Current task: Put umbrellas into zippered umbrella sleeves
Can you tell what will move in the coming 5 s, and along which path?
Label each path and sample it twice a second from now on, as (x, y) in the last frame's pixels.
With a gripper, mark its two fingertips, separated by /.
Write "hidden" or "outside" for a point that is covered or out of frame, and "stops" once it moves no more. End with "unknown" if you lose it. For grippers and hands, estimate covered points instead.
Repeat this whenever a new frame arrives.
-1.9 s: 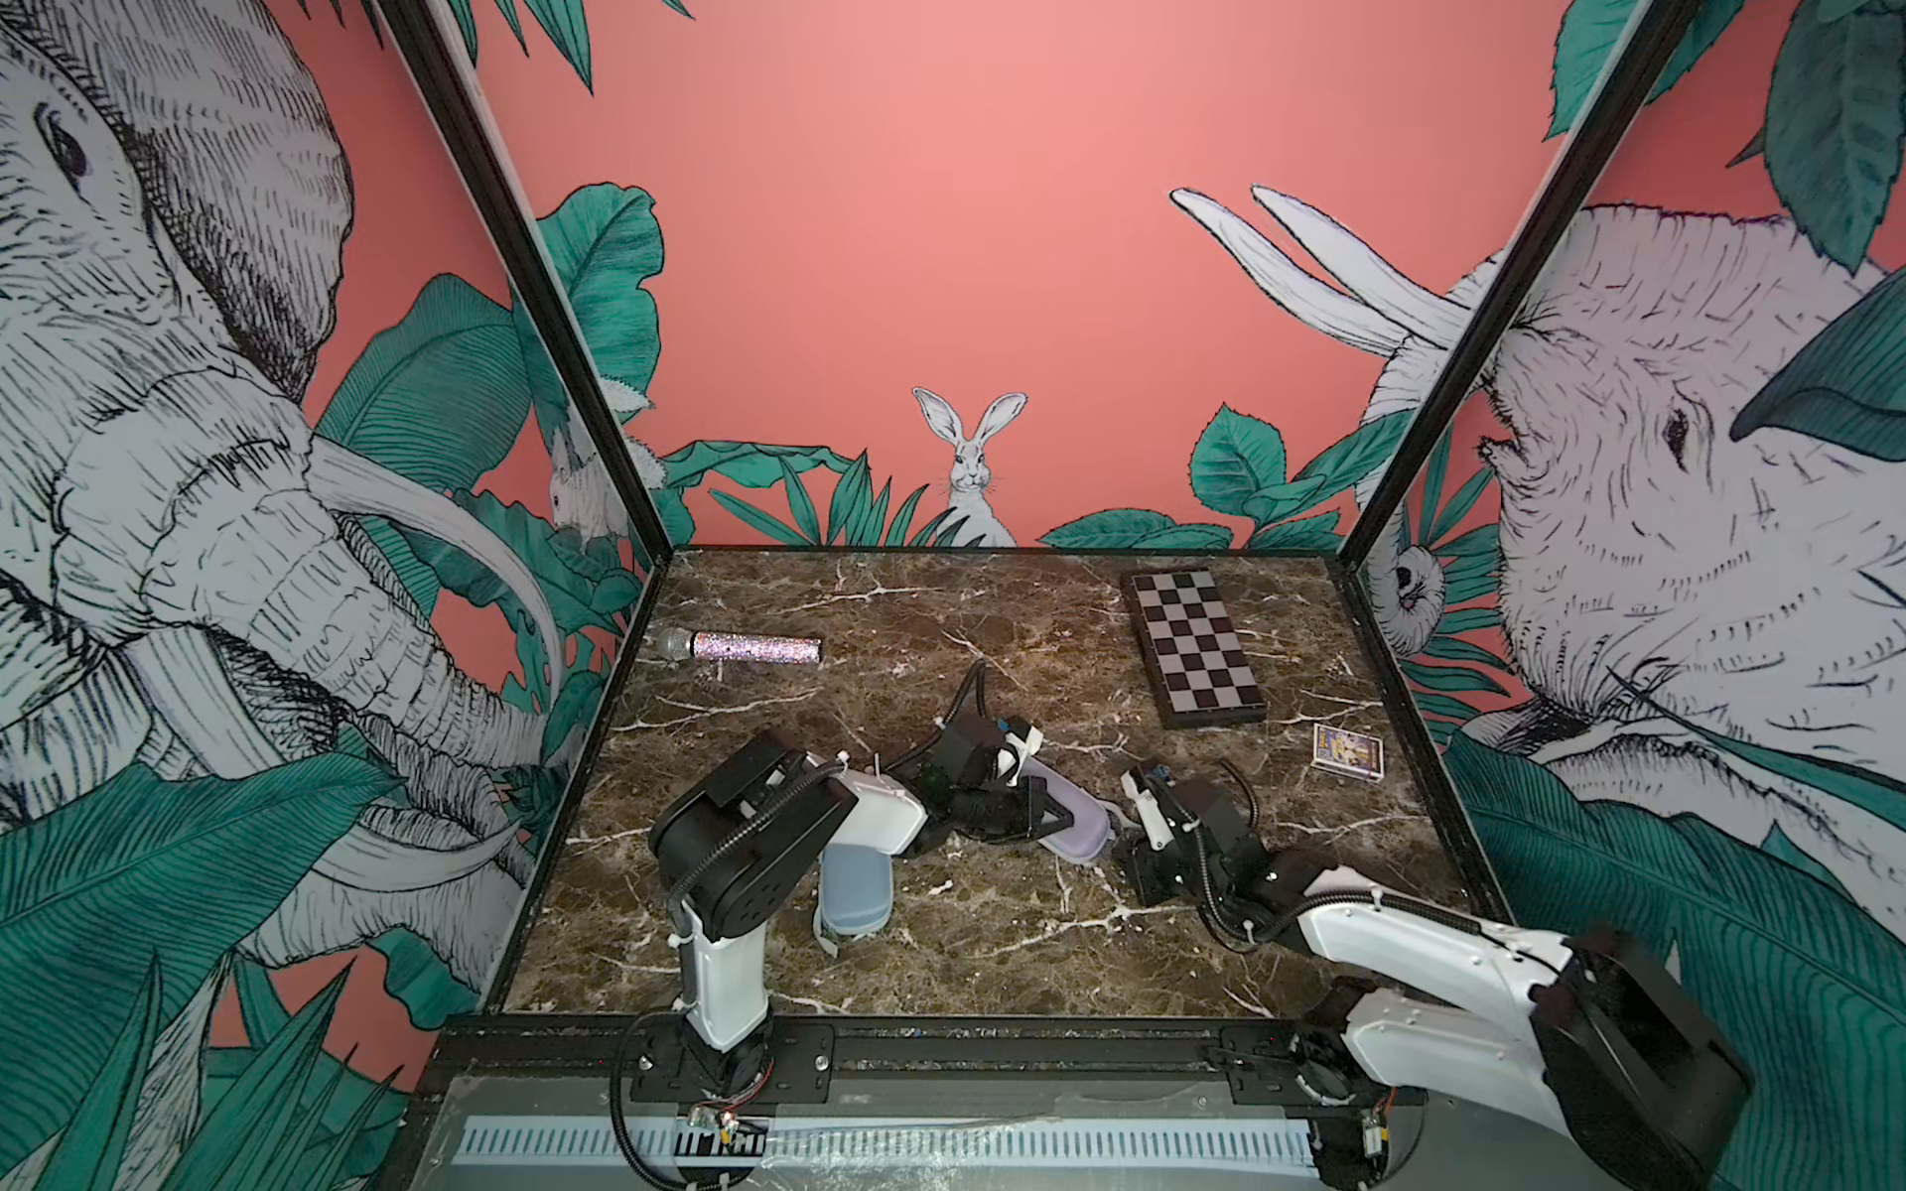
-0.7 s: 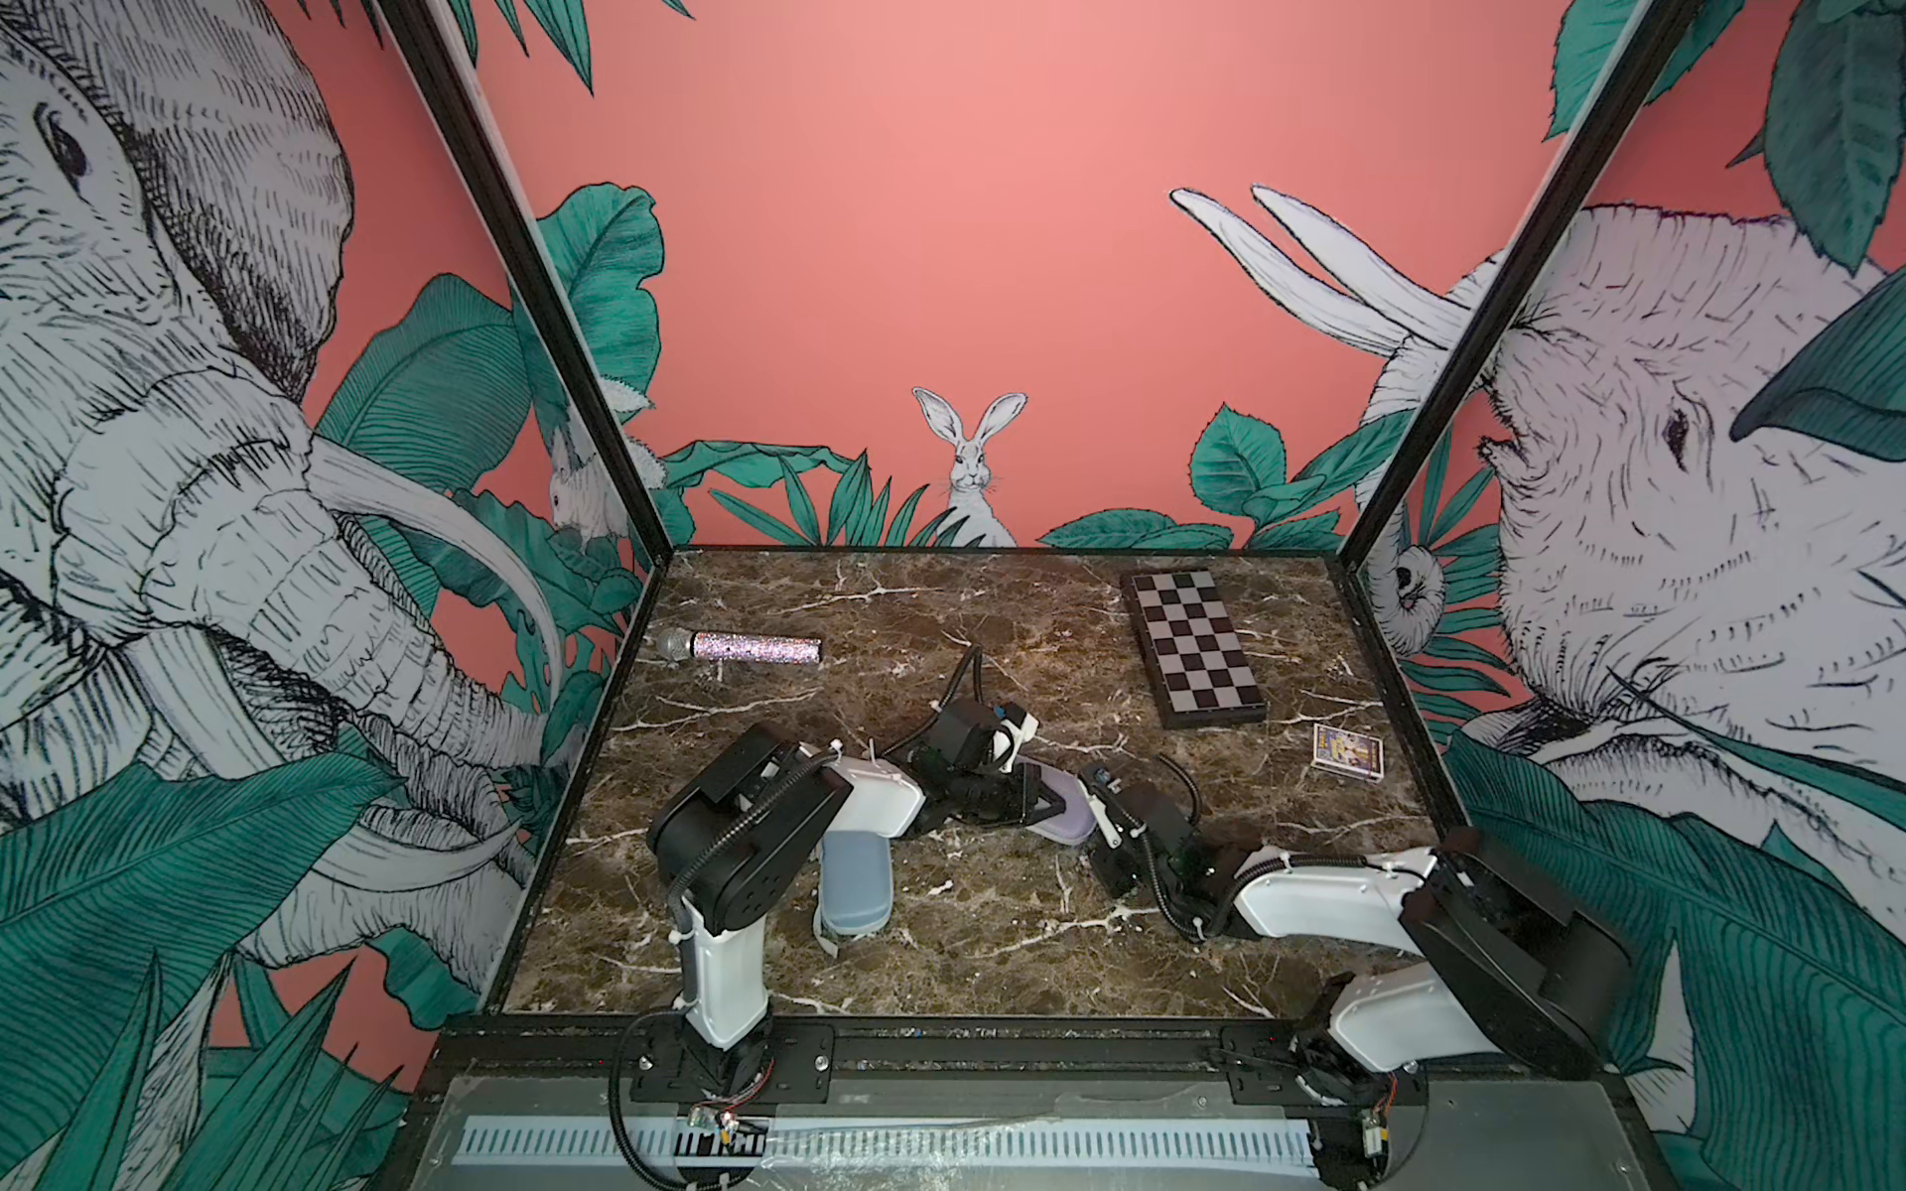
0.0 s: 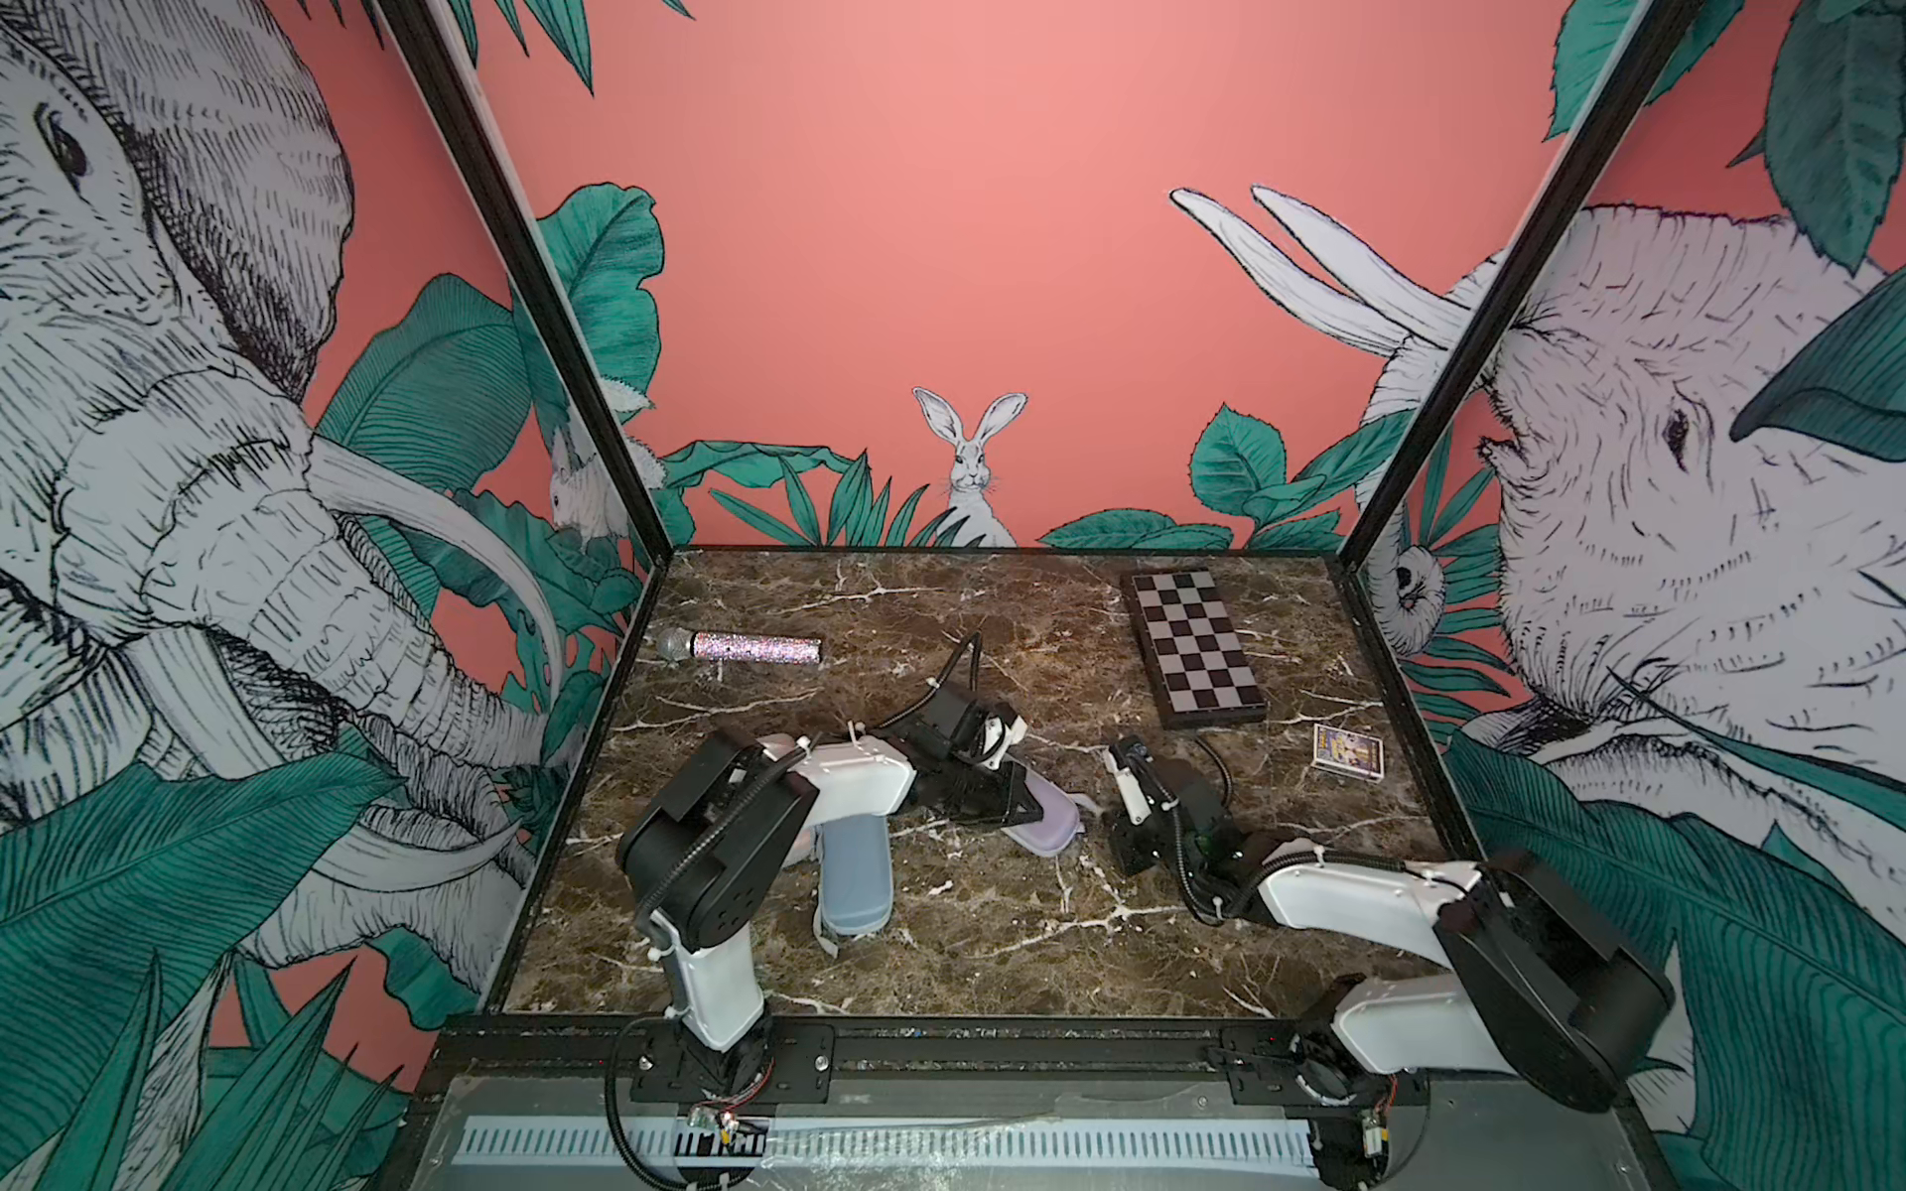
purple zippered umbrella sleeve: (1024, 804) (1004, 792) (1010, 780) (1004, 768) (998, 752) (989, 724) stops
robot's left gripper: (1035, 812)/(1039, 812) (945, 849)/(1001, 826) (987, 792)/(1014, 768) (980, 802)/(1011, 769) (1004, 751)/(1011, 740) (984, 724)/(990, 711) (998, 726)/(1004, 713) stops
robot's right gripper: (1102, 816)/(1113, 812) (1044, 789)/(1075, 779) (1023, 808)/(1032, 810) (1015, 794)/(1020, 798) (1030, 776)/(1040, 785) (1034, 800)/(1042, 798) (1035, 775)/(1037, 775) (1033, 757)/(1046, 757) (1050, 793)/(1062, 796) (1010, 805)/(1035, 798) (1018, 788)/(1033, 782)

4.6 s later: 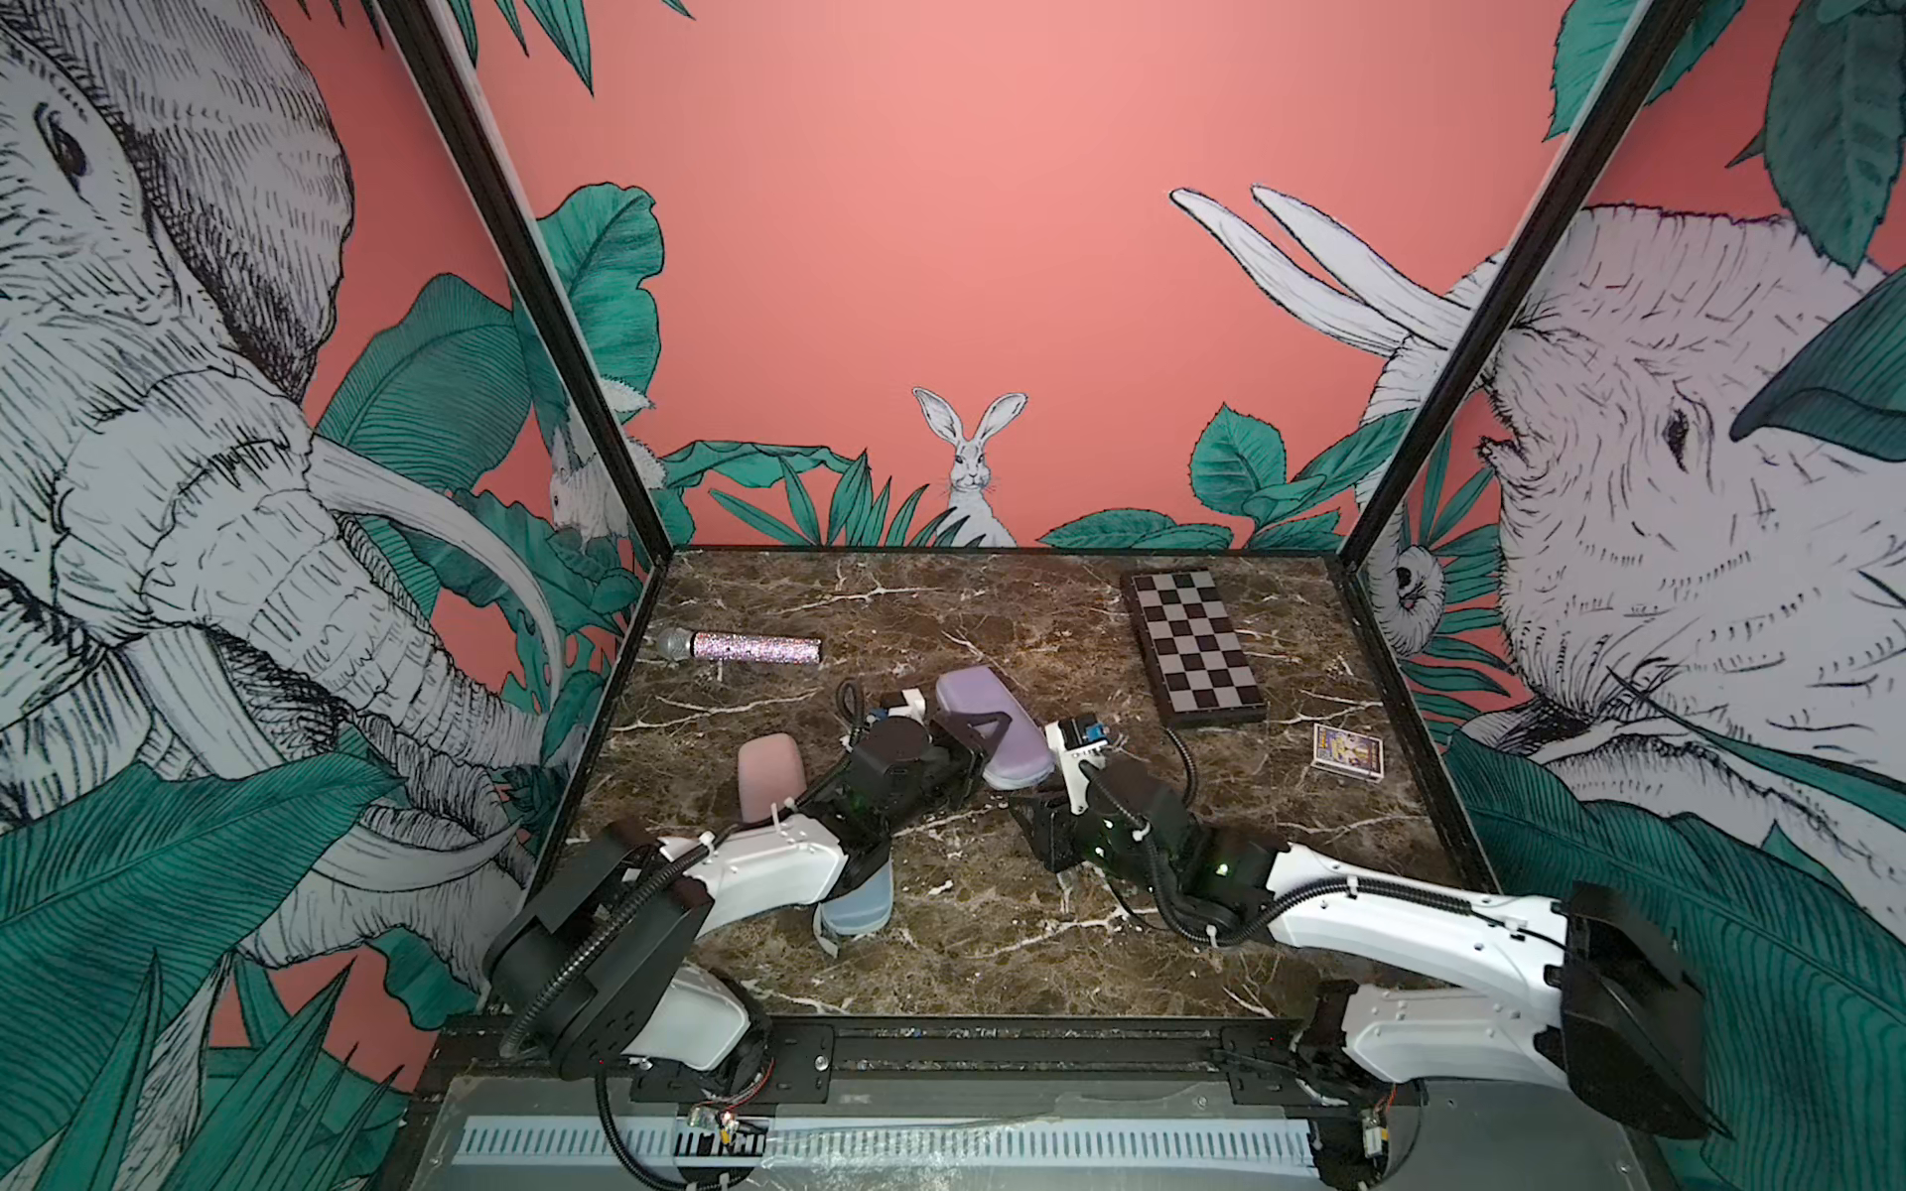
purple zippered umbrella sleeve: (995, 727) (993, 727) (992, 727) (1003, 679) (1023, 656) (1029, 655) (1024, 652) (1021, 658) (1029, 724) (1036, 790) (1015, 828)
robot's left gripper: (1002, 732)/(1006, 718) (1000, 732)/(1004, 718) (997, 731)/(1001, 717) (1006, 686)/(1014, 679) (1030, 655)/(1039, 653) (1037, 659)/(1046, 657) (1033, 654)/(1042, 653) (1024, 658)/(1033, 656) (1022, 679)/(1030, 676) (1035, 774)/(1045, 768) (1005, 833)/(1041, 812)
robot's right gripper: (1008, 802)/(1033, 794) (1024, 784)/(1033, 781) (1074, 753)/(1074, 753) (1044, 825)/(1062, 806) (1032, 781)/(1053, 759) (1027, 757)/(1046, 740) (1038, 739)/(1042, 736) (1049, 738)/(1049, 738) (1063, 728)/(1063, 728) (1148, 756)/(1176, 747) (1133, 749)/(1165, 744)

